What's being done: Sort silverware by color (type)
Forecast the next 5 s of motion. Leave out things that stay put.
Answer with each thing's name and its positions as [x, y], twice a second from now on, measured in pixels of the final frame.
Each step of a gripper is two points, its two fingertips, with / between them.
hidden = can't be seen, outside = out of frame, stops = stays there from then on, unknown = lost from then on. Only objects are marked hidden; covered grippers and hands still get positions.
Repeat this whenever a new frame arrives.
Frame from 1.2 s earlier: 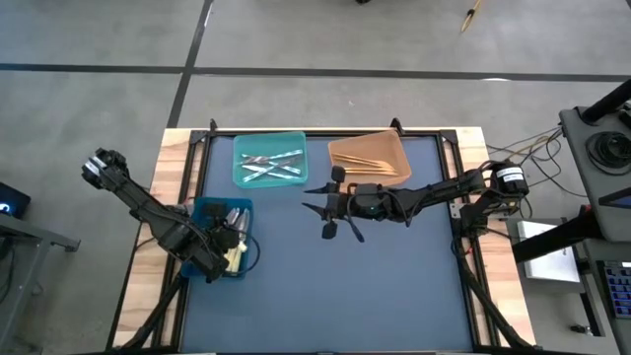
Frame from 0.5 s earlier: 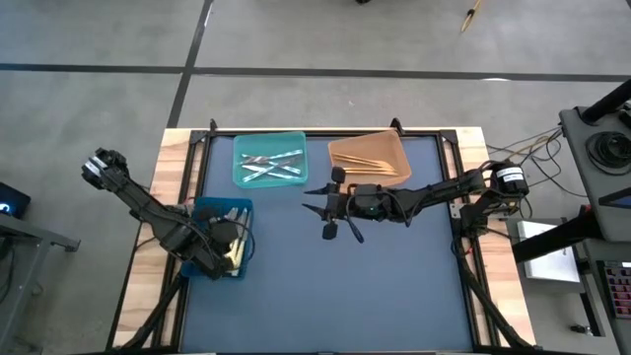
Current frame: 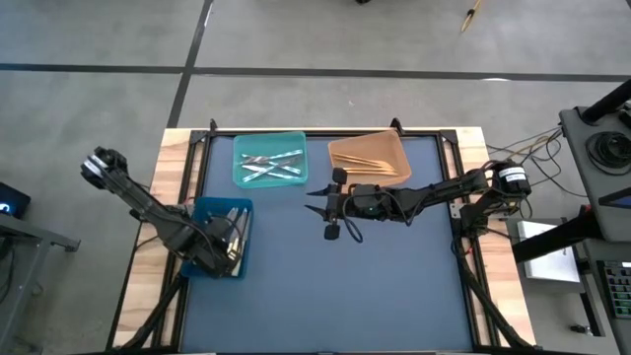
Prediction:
robot's left gripper: [225, 249]/[225, 249] [227, 246]/[227, 246] [226, 252]/[226, 252] [223, 252]/[223, 252] [264, 231]/[264, 231] [259, 211]/[259, 211] [243, 194]/[243, 194] [244, 192]/[244, 192] [253, 207]/[253, 207] [254, 198]/[254, 198] [254, 199]/[254, 199]
robot's right gripper: [305, 204]/[306, 195] [305, 204]/[307, 195] [305, 205]/[307, 195] [305, 207]/[306, 198] [316, 210]/[316, 201] [345, 193]/[347, 184] [363, 185]/[366, 176] [380, 186]/[382, 178] [398, 187]/[401, 178] [396, 195]/[398, 188] [395, 196]/[397, 189]

